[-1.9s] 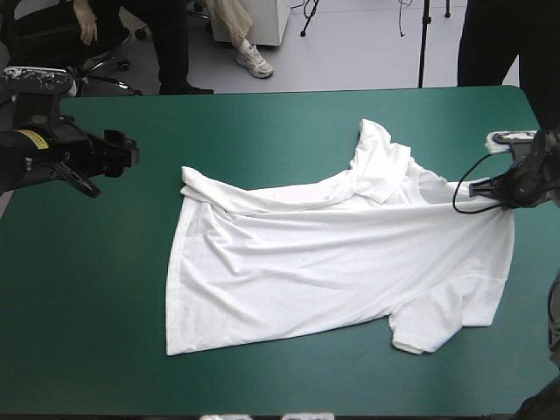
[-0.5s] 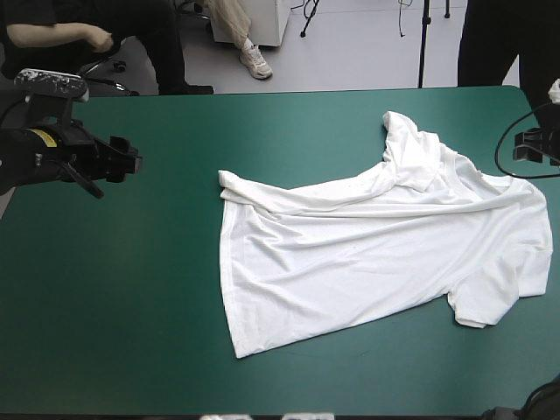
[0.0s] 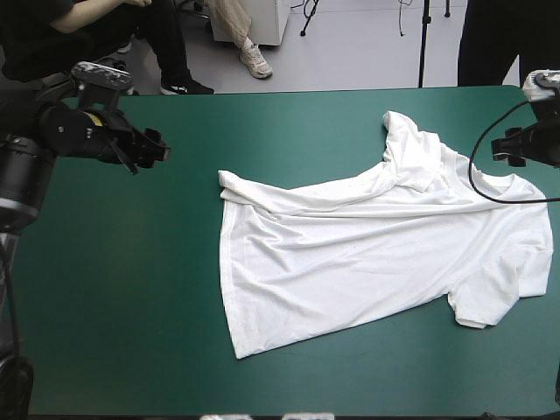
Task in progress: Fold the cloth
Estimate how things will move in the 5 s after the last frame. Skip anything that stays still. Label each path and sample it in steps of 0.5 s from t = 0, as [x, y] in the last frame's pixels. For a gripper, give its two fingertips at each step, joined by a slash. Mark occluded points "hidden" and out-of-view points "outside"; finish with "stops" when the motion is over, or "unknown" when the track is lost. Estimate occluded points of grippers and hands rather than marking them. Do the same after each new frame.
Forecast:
white T-shirt: [382, 238] [382, 238] [382, 238] [382, 238] [382, 238] [382, 238] [382, 238] [382, 238] [382, 238] [385, 229] [388, 220]
left gripper: [158, 159]/[160, 140] [200, 173]/[210, 161] [226, 182]/[239, 176] [230, 186]/[236, 183] [231, 188]/[234, 186] [230, 188]/[234, 186] [230, 188]/[234, 186] [230, 188]/[234, 186] [230, 188]/[234, 186] [221, 173]/[224, 171] [212, 158]/[215, 156]
right gripper: [511, 165]/[508, 136] [507, 166]/[503, 137] [498, 168]/[493, 140] [482, 172]/[473, 146] [417, 234]/[406, 211] [317, 339]/[305, 318] [280, 361]/[270, 343] [263, 357]/[255, 342] [247, 353]/[240, 341] [258, 302]/[253, 293] [270, 252]/[266, 246]

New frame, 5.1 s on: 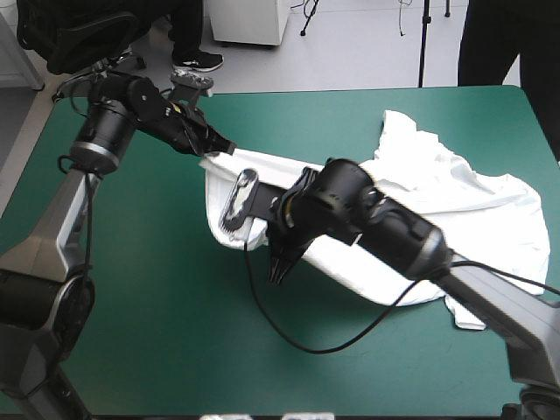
white T-shirt: [388, 219] [334, 182] [280, 145] [256, 135] [280, 168] [292, 168] [300, 159] [309, 151] [306, 174] [301, 207] [299, 223]
left gripper: [210, 156]/[213, 153] outside outside outside outside outside outside [215, 174]/[218, 171] [203, 228]/[206, 224] [189, 296]/[191, 291] [185, 328]/[188, 320]
right gripper: [272, 242]/[269, 237] outside outside outside outside outside outside [416, 174]/[413, 170] [415, 223]/[413, 219] [415, 285]/[412, 280] [417, 315]/[412, 303]

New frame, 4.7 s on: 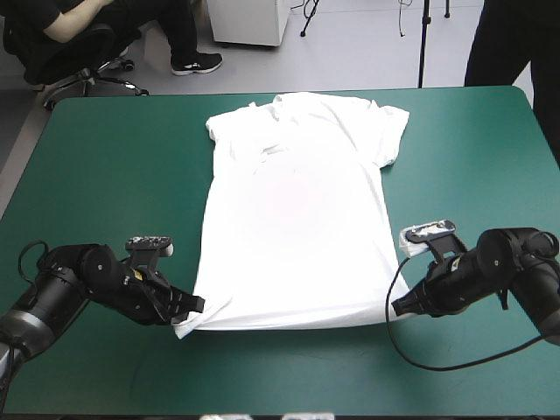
white T-shirt: [299, 219] [298, 225] [298, 232] stops
left gripper: [183, 321]/[185, 317] [187, 332]/[190, 322] [191, 343]/[195, 326] [185, 269]/[189, 248] [183, 196]/[187, 173] [203, 198]/[208, 180] [218, 198]/[222, 186] [216, 197]/[220, 193] stops
right gripper: [415, 308]/[412, 303] [418, 320]/[411, 304] [422, 331]/[411, 304] [419, 283]/[410, 254] [413, 231]/[407, 203] [400, 218]/[394, 192] [388, 206]/[382, 183] [380, 201]/[374, 180] [373, 197]/[368, 179] [374, 198]/[370, 183] [373, 195]/[370, 189]

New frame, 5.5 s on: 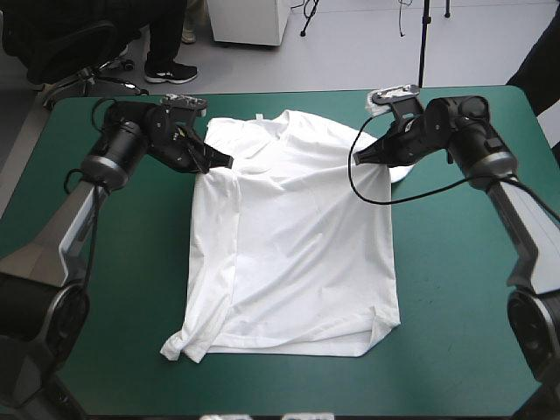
white T-shirt: [292, 237] [296, 222] [295, 213] [295, 159] [296, 94] [296, 137] [296, 179] [297, 212] [297, 224] stops
left gripper: [206, 172]/[208, 169] [176, 138]/[176, 133] [137, 154]/[138, 147] [152, 97]/[152, 91] [178, 24]/[178, 18] [184, 115]/[186, 110] [191, 206]/[194, 202] [192, 270]/[196, 266] [183, 278]/[188, 270] [167, 243]/[172, 226] [156, 218]/[160, 193]
right gripper: [384, 164]/[382, 159] [407, 136]/[406, 131] [439, 140]/[439, 133] [432, 92]/[431, 85] [415, 31]/[414, 26] [409, 119]/[407, 114] [403, 207]/[401, 202] [401, 269]/[397, 264] [407, 280]/[403, 270] [425, 251]/[419, 230] [435, 228]/[428, 201]

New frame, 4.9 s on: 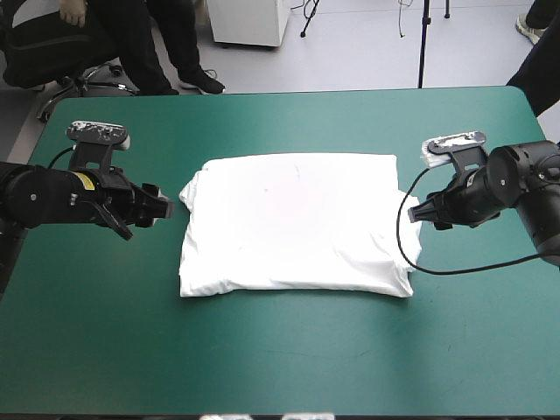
left gripper: [156, 218]/[159, 193] [158, 218]/[161, 193] [160, 218]/[163, 193] [160, 218]/[164, 193] [160, 218]/[164, 193] [160, 218]/[164, 193] [151, 217]/[155, 193] [170, 249]/[174, 226] [196, 285]/[200, 266] [200, 291]/[206, 278] [200, 290]/[204, 285]
right gripper: [438, 228]/[431, 200] [427, 227]/[421, 204] [416, 226]/[412, 207] [413, 226]/[410, 219] [381, 210]/[378, 206] [360, 225]/[357, 220] [381, 215]/[370, 200] [413, 219]/[401, 195] [437, 228]/[427, 199] [437, 228]/[426, 199] [424, 261]/[416, 235]

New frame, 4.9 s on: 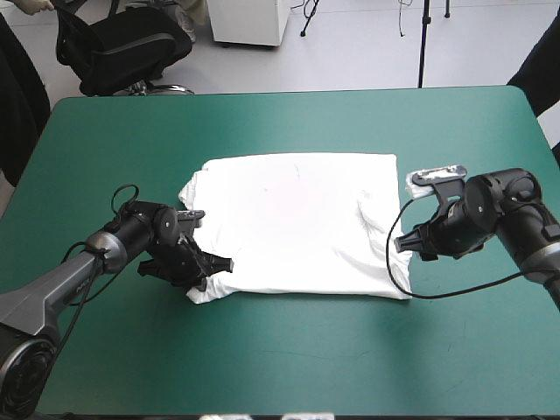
white T-shirt: [296, 226] [296, 226] [296, 226] [294, 228] [291, 231] [290, 224] [288, 212] [287, 199] stops
left gripper: [200, 290]/[204, 285] [200, 290]/[204, 285] [200, 290]/[204, 285] [194, 287]/[198, 283] [185, 284]/[188, 280] [188, 261]/[191, 257] [198, 227]/[201, 223] [209, 194]/[212, 188] [220, 181]/[225, 175] [231, 180]/[239, 172] [241, 178]/[253, 169]
right gripper: [425, 260]/[417, 232] [418, 274]/[411, 256] [411, 288]/[406, 279] [406, 295]/[402, 289] [404, 295]/[401, 290] [398, 272]/[395, 267] [390, 235]/[387, 230] [382, 198]/[379, 194] [393, 181]/[390, 171] [414, 173]/[410, 156] [435, 165]/[431, 141]

